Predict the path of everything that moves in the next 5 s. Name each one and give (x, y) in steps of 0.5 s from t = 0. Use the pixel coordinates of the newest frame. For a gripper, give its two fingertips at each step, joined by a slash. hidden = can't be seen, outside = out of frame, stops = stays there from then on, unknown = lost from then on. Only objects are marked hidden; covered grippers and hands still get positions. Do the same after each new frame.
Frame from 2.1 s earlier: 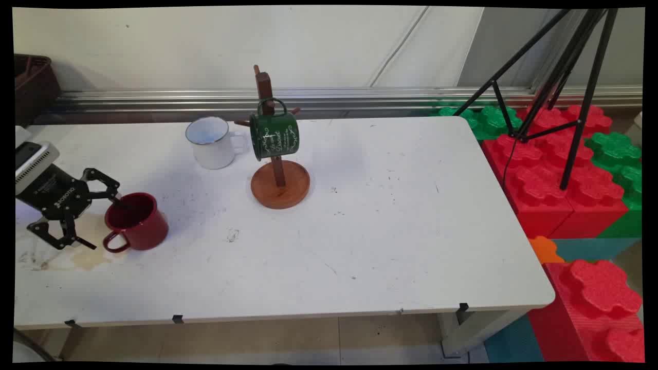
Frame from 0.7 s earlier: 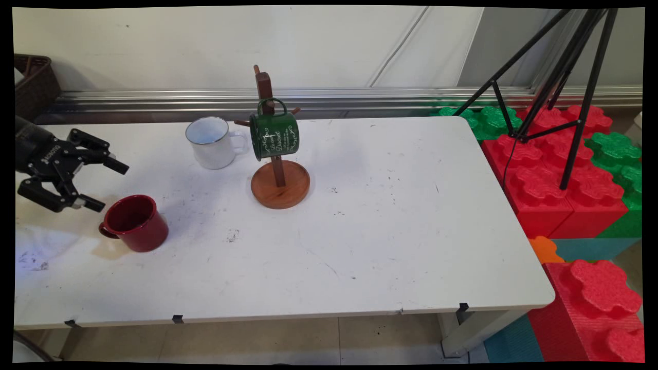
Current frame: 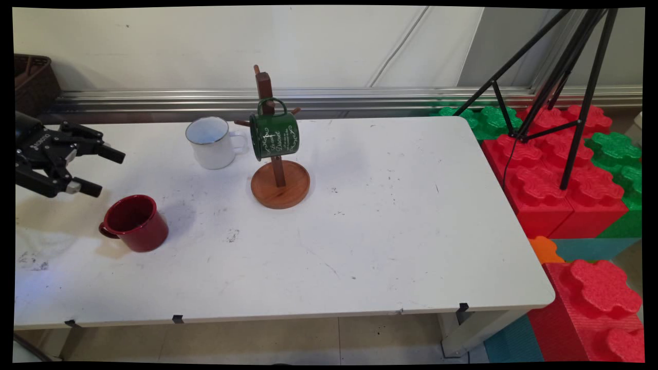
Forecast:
black two-finger gripper: (100, 192)/(124, 158) (121, 177)/(143, 147) (143, 165)/(162, 138) (179, 166)/(193, 141) (215, 166)/(223, 144) (240, 165)/(243, 145) (253, 160)/(255, 142) (263, 157)/(264, 139) (273, 154)/(271, 137) (277, 151)/(274, 141) (276, 148)/(275, 144)

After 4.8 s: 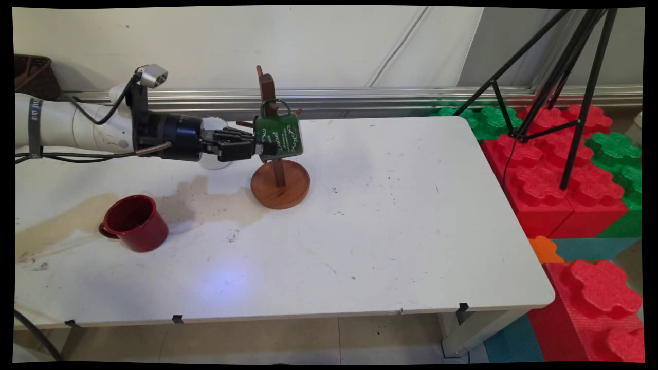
green mug with white lettering: (278, 135) (276, 132) (273, 125) (269, 123) (254, 125) (231, 132) (209, 135) (187, 138) (167, 141) (155, 145) (148, 150)
black two-finger gripper: (277, 149)/(276, 145) (275, 146)/(274, 142) (272, 141)/(271, 137) (266, 140)/(265, 135) (249, 145)/(249, 139) (223, 155)/(224, 148) (199, 157)/(201, 151) (175, 159)/(178, 153) (155, 162)/(158, 156) (143, 165)/(146, 158) (136, 169)/(139, 163)

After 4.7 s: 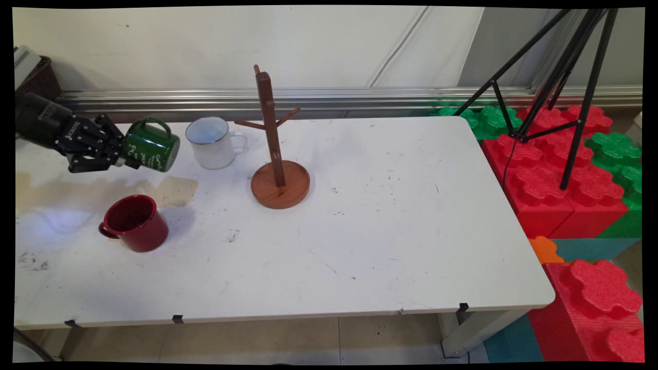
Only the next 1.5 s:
green mug with white lettering: (151, 146) (147, 152) (143, 159) (139, 164)
black two-finger gripper: (139, 165)/(142, 159) (135, 170)/(138, 165) (130, 175)/(133, 170) (126, 180)/(130, 175)

